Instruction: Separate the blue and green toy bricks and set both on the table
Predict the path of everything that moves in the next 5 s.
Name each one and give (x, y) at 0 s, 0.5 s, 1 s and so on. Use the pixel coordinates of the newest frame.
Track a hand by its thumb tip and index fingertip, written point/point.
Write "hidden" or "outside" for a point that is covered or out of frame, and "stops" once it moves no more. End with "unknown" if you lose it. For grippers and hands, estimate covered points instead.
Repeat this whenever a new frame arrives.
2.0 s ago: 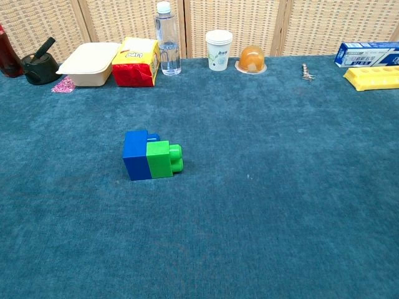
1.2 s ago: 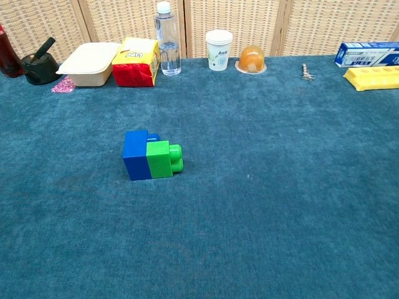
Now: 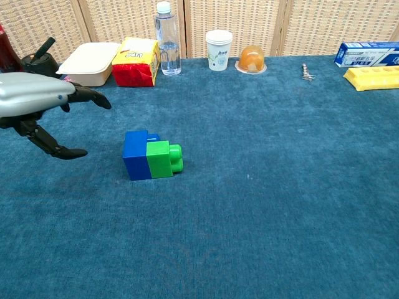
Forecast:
blue toy brick: (141, 154) (141, 154) (142, 153) (153, 144) (194, 117) (252, 117) (290, 118) (304, 121) (309, 121) (312, 118) (319, 119)
green toy brick: (164, 159) (164, 159) (165, 159) (176, 150) (218, 124) (279, 124) (319, 124) (334, 126) (340, 126) (345, 123) (353, 123)
left robot hand: (86, 153)/(110, 107) (127, 165)/(144, 126) (139, 167)/(152, 133) (157, 156)/(165, 124) (197, 128)/(208, 94) (255, 127)/(268, 93) (295, 127)/(304, 93) (314, 130)/(316, 97) (321, 130)/(320, 97) (326, 128)/(324, 94) (335, 129)/(331, 95)
right robot hand: outside outside outside outside outside outside (381, 134)/(362, 90) (362, 139)/(346, 100) (353, 142)/(339, 104) (350, 144)/(342, 103) (345, 139)/(344, 102)

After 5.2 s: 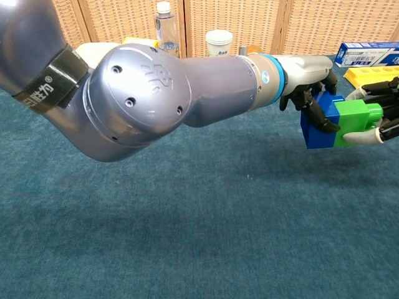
blue toy brick: (322, 120) (320, 119) (314, 121) (297, 117) (251, 110) (234, 119) (235, 137) (234, 156) stops
green toy brick: (356, 123) (355, 123) (363, 123) (375, 123) (378, 141) (350, 162) (335, 169) stops
left robot hand: (339, 129)/(334, 95) (336, 128)/(331, 94) (328, 129)/(323, 96) (308, 125)/(307, 93) (258, 118)/(261, 86) (239, 128)/(244, 97) (241, 144)/(247, 113) (242, 158)/(247, 127) (214, 118)/(229, 74) (100, 94)/(118, 35) outside
right robot hand: (343, 137)/(345, 102) (342, 137)/(346, 101) (350, 137)/(358, 103) (363, 136)/(374, 103) (374, 151)/(374, 122) (383, 148)/(373, 116) outside outside outside outside outside

